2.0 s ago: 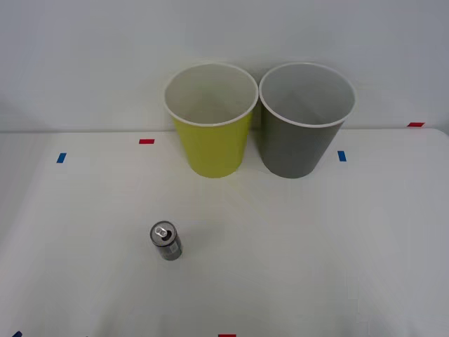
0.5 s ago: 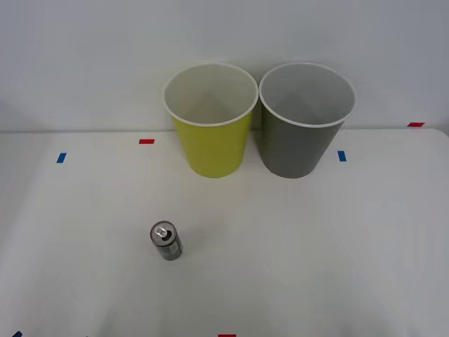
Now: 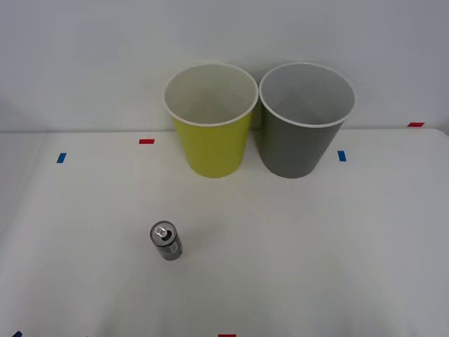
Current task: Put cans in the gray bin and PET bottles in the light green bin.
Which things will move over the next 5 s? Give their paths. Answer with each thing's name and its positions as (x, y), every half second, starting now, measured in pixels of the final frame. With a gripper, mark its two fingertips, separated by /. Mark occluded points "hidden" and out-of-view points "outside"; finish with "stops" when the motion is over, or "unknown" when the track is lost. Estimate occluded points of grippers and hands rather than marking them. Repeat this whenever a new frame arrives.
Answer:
robot's left gripper: outside/(22, 335) outside/(22, 335) outside/(22, 335) outside/(36, 325) (117, 327)/(72, 298) (148, 311)/(112, 275) (163, 288)/(129, 254) (167, 272)/(134, 239) (180, 259)/(150, 227) (189, 252)/(158, 221) (192, 250)/(164, 222)

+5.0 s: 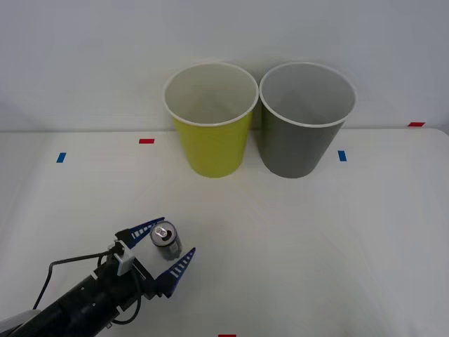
black and silver drink can: (166, 241) (169, 244) (171, 245) (178, 222) (186, 198) (182, 157) (158, 98) (156, 43) (189, 5) (238, 3) (289, 5)
robot's left gripper: (192, 250)/(164, 222) (182, 236)/(177, 231) (182, 235)/(180, 233) (185, 222)/(184, 221) (198, 195)/(196, 193) (201, 144)/(199, 143) (174, 99)/(172, 97) (161, 8)/(159, 6) outside outside outside

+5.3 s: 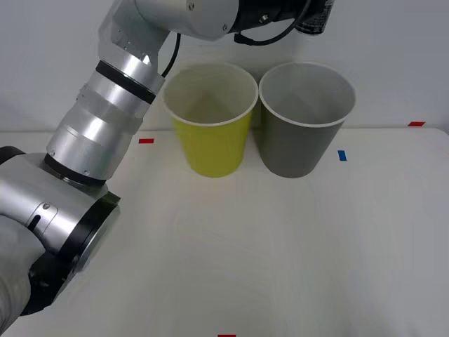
black and silver drink can: (316, 7) (327, 16) (327, 25) (330, 33) (309, 117) hidden hidden hidden hidden hidden hidden
robot's left gripper: outside outside (341, 6)/(339, 5) (345, 11)/(342, 10) (366, 20)/(330, 5) (373, 19)/(324, 0) (375, 19)/outside (339, 25)/outside (284, 42)/(242, 11) (218, 80)/(177, 50) (181, 113)/(139, 85)

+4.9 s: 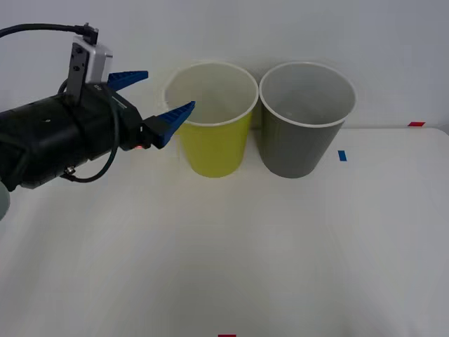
robot's left gripper: (190, 105)/(148, 77) (163, 130)/(120, 107) (146, 141)/(96, 121) (119, 175)/(63, 163) (99, 218)/(43, 213) (90, 274)/(29, 268) (100, 314)/(36, 312) (100, 323)/(36, 319) stops

